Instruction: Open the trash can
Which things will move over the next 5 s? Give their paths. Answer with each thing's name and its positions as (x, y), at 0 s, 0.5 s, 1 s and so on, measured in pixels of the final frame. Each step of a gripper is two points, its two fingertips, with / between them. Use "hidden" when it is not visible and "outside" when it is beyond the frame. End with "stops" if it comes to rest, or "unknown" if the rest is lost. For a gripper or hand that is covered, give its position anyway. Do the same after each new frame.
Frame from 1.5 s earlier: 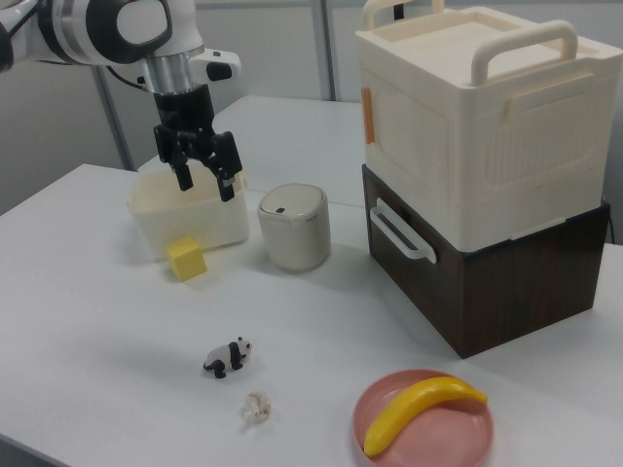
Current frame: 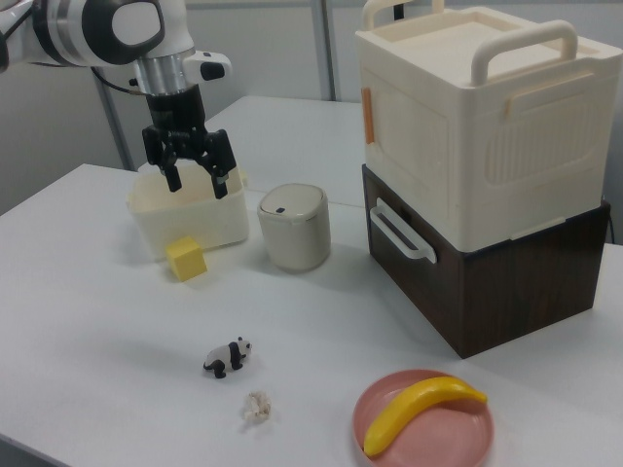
small white trash can: (295, 227) (295, 227) (295, 227) (295, 227) (295, 227) (295, 227) (295, 219) (295, 213) stops
gripper: (222, 196)/(180, 191) (213, 200)/(192, 198) (203, 200)/(203, 200) (241, 187)/(240, 187) (272, 181)/(272, 180) (288, 200)/(288, 200) (288, 197)/(288, 197) (260, 182)/(260, 182) (211, 189)/(206, 189) (206, 186)/(175, 184) (213, 182)/(169, 179)

